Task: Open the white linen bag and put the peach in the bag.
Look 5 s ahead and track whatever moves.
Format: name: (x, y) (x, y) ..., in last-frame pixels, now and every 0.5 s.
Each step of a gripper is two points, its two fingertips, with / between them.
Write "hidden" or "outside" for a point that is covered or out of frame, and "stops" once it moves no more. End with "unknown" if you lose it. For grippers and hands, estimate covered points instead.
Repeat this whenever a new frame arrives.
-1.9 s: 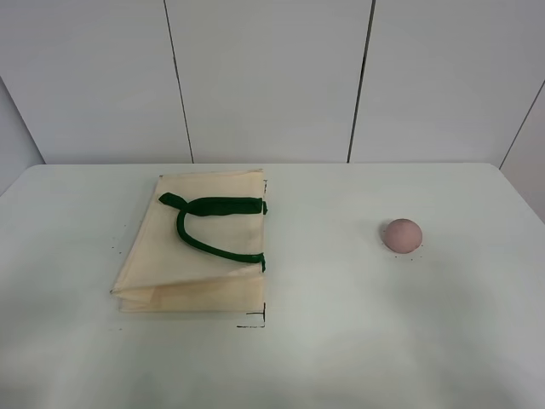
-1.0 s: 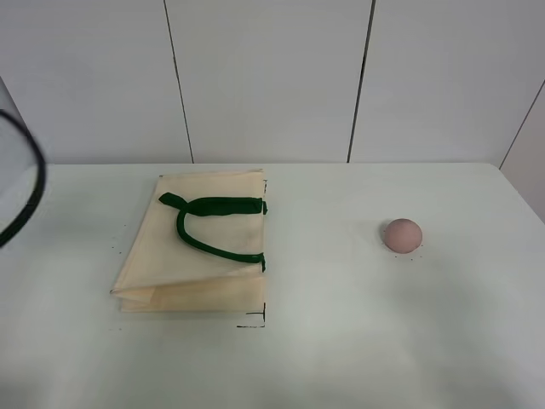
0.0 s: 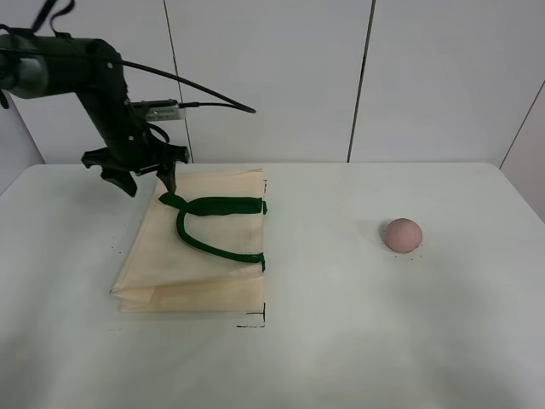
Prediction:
white linen bag with green handles: (198, 242) (198, 242) (197, 242) (196, 241) (194, 235) (190, 219) (194, 215) stops
pink peach: (403, 236) (403, 236) (403, 236) (403, 236) (403, 236) (403, 236) (403, 236) (403, 236) (403, 236) (400, 234) (384, 173)
left gripper: (133, 196)/(173, 193) (165, 221)/(202, 220) (170, 209)/(195, 209) (175, 196)/(189, 197) (171, 142)/(179, 144) (155, 68)/(165, 71) (151, 59)/(160, 61) stops
right gripper: outside outside outside outside outside outside outside (425, 221)/(488, 220) (383, 225)/(433, 223) (386, 239)/(415, 235) (379, 178)/(395, 170)

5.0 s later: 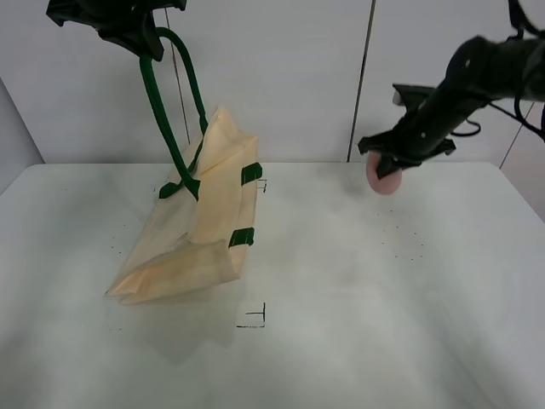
pink peach: (384, 173) (270, 135) (221, 182) (216, 188) (213, 192) (199, 208) (192, 216) stops
left gripper: (151, 59)/(160, 61) (146, 51)/(157, 53) (143, 43)/(152, 46) stops
right gripper: (379, 178)/(395, 170) (265, 139)/(282, 132) (204, 181)/(217, 191) (198, 193)/(211, 198) (194, 199)/(215, 199) (246, 198)/(285, 189) (316, 189)/(364, 180) (401, 169)/(453, 170) (427, 149)/(489, 151) outside outside

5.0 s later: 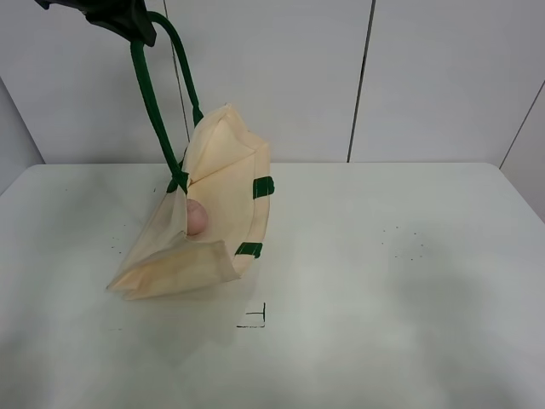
white linen bag with green handles: (202, 211) (202, 211) (209, 222) (209, 240) stops
left gripper: (143, 43)/(152, 46) (143, 43)/(152, 46) (155, 65)/(164, 67) (194, 161)/(202, 163) (174, 184)/(208, 186) (112, 183)/(151, 183) outside outside outside outside outside

